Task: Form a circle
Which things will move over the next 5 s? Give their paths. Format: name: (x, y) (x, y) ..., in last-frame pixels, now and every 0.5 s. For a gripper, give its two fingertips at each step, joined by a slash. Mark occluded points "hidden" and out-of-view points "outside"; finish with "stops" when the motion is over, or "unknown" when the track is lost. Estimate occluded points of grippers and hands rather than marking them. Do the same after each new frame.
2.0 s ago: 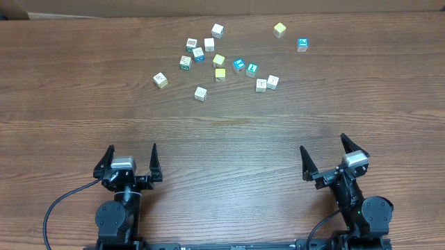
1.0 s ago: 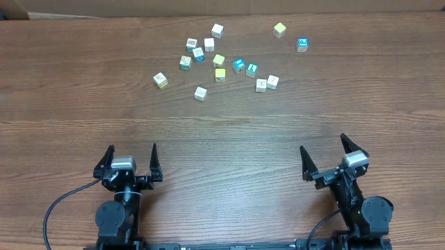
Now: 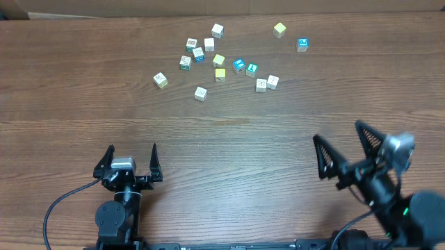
robot's right gripper: (318, 136)/(354, 122) (327, 38)/(367, 38) (308, 23)/(334, 28) (293, 46)/(294, 46) (260, 70)/(267, 71) (257, 88)/(267, 91) (259, 84)/(274, 90) (256, 89)/(270, 94) (253, 76)/(271, 82) (253, 70)/(278, 79) (256, 80)/(272, 85)

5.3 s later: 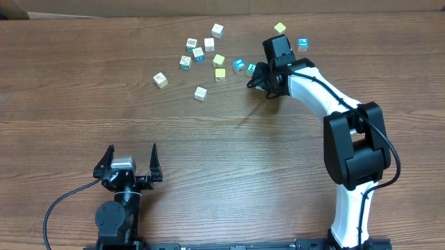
white block with red face: (261, 85) hidden hidden hidden hidden hidden hidden hidden hidden (283, 88) (291, 109)
robot's right gripper: (255, 79)/(272, 84) (258, 82)/(270, 86) (259, 82)/(269, 85) (260, 84)/(268, 87) (263, 95)/(271, 97) (256, 89)/(276, 94) (260, 87)/(270, 89) (263, 89)/(274, 91) (265, 86)/(273, 87) (275, 90)/(280, 90) (292, 104)/(299, 105)

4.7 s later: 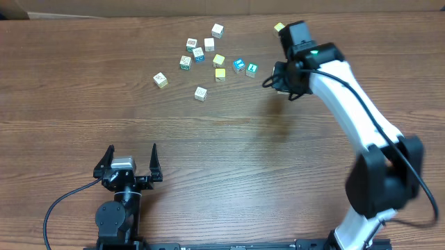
white block with red face: (283, 88) (296, 122) (310, 156) (318, 176) (317, 176) (313, 174) (307, 170) (303, 167) (295, 162) (293, 160) (285, 157)
robot's right gripper: (283, 85)/(289, 86) (293, 124)/(300, 125) (286, 151)/(312, 154) (291, 160)/(324, 166) (301, 177)/(332, 185) (306, 171)/(320, 175) (299, 166)/(312, 169) (297, 168)/(309, 171) (288, 150)/(297, 153) (285, 155)/(301, 159) (286, 159)/(295, 162)

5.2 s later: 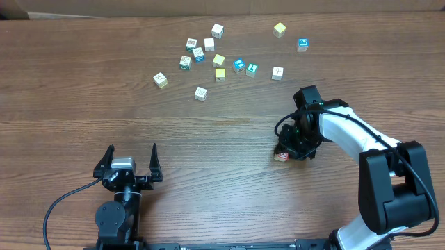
white block with red face: (282, 156) (273, 155) (264, 155) (263, 154) (263, 154) (262, 154) (263, 154) (258, 150) stops
robot's right gripper: (278, 152)/(285, 156) (261, 154)/(267, 157) (261, 152)/(271, 155) (261, 151)/(270, 154) (253, 144)/(275, 153) (253, 153)/(277, 157) (259, 153)/(269, 156) (256, 147)/(264, 153) (252, 142)/(265, 155) (258, 119)/(286, 137) (268, 30)/(304, 41)

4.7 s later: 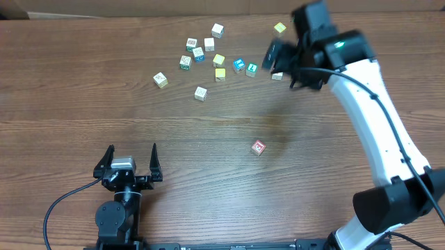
yellow block: (220, 75) (220, 75) (220, 75) (220, 75) hidden hidden hidden hidden (243, 114) (238, 137) hidden
robot's right gripper: (266, 62)/(299, 77) (264, 26)/(297, 35) (234, 59)/(247, 60) (212, 68)/(231, 68) (210, 72)/(230, 72) (214, 74)/(226, 74) (218, 75)/(225, 75) (239, 69)/(247, 69) (239, 111)/(248, 111) (227, 145)/(234, 143) (230, 146)/(237, 143)

